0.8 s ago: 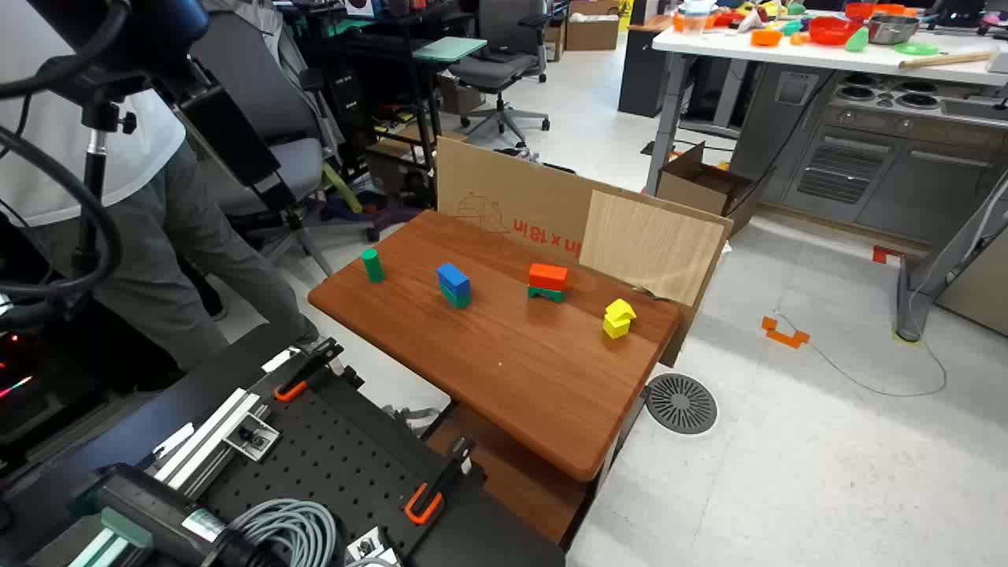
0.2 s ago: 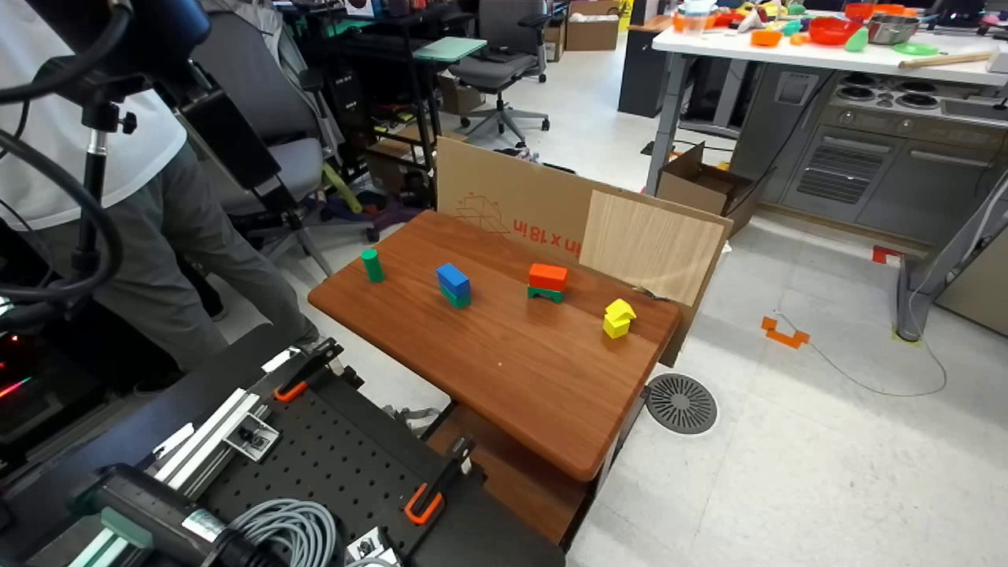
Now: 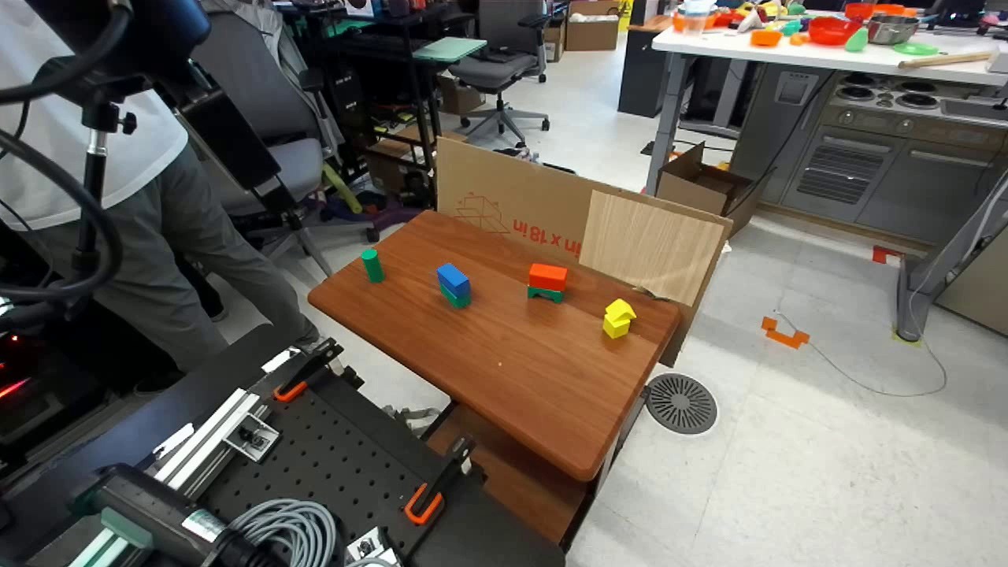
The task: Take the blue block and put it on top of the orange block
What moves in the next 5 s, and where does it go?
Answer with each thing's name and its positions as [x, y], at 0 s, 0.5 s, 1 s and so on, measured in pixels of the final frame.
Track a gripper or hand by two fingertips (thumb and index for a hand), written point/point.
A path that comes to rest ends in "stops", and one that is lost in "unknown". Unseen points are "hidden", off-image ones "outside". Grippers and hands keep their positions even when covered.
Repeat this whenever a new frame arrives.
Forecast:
gripper: [284, 208]/[243, 163] [305, 221]/[265, 179] [372, 274]/[334, 237] [419, 302]/[386, 273] [450, 291]/[416, 269] [460, 289]/[427, 268] [467, 284]/[436, 263] [465, 284]/[435, 263] [469, 286]/[439, 267] [468, 292]/[440, 274] [466, 290]/[445, 277]

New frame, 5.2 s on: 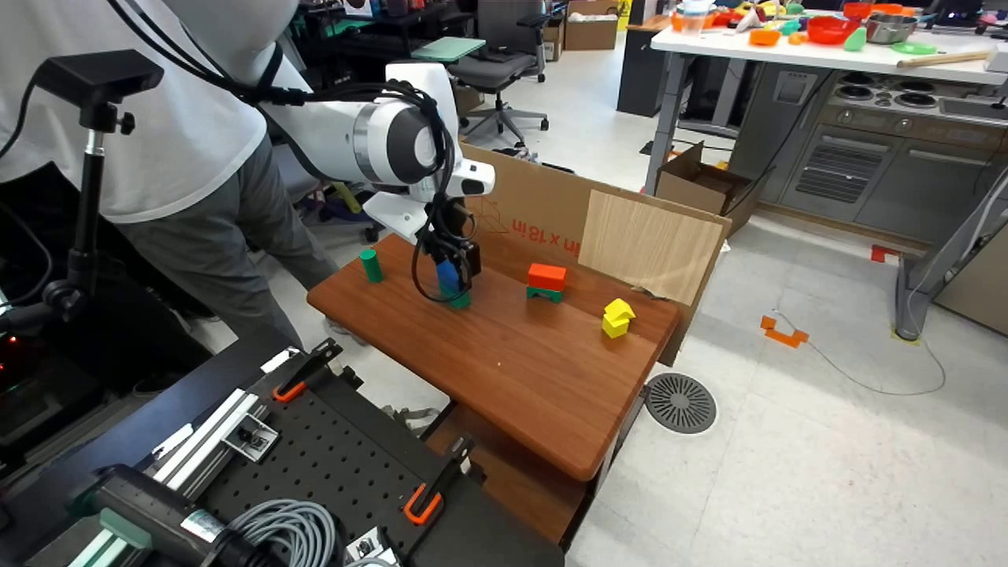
blue block: [452, 276] [467, 264] [492, 255] [514, 247] [540, 241] [550, 247] [550, 253] stops
black tape roll: hidden hidden hidden hidden hidden hidden hidden hidden hidden [201, 250] [173, 148]
human hand: outside outside outside outside outside [154, 260]/[162, 268] outside outside outside [187, 236]/[198, 248] [151, 139]/[161, 151]
gripper: [466, 289]/[445, 277] [480, 280]/[458, 267] [508, 267]/[483, 257] [526, 262]/[500, 253] [558, 253]/[529, 245] [573, 259]/[542, 251] [568, 265]/[538, 258] [566, 270]/[535, 263] [568, 274]/[530, 266] [568, 273]/[523, 264] [537, 247]/[490, 238]

